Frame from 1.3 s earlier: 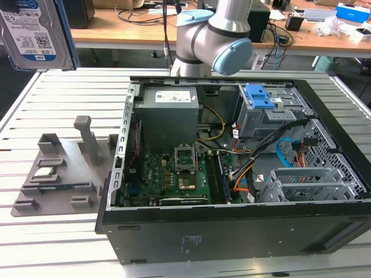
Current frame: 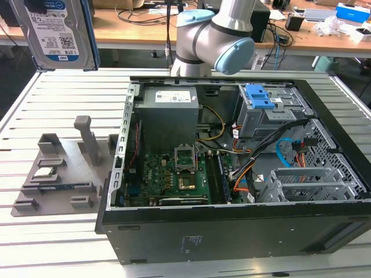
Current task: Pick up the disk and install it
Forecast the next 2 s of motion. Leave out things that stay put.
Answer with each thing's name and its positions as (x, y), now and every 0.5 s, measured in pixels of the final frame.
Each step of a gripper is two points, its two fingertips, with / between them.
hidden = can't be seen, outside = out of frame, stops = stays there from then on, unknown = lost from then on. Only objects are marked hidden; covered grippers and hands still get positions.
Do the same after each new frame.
hard disk drive in blue caddy: (56, 25) (67, 25) (75, 25) (83, 26) (92, 26)
robot gripper: (36, 12)/(40, 8) (49, 13)/(52, 9) (58, 13)/(61, 9) (68, 14)/(71, 9) (78, 14)/(80, 10)

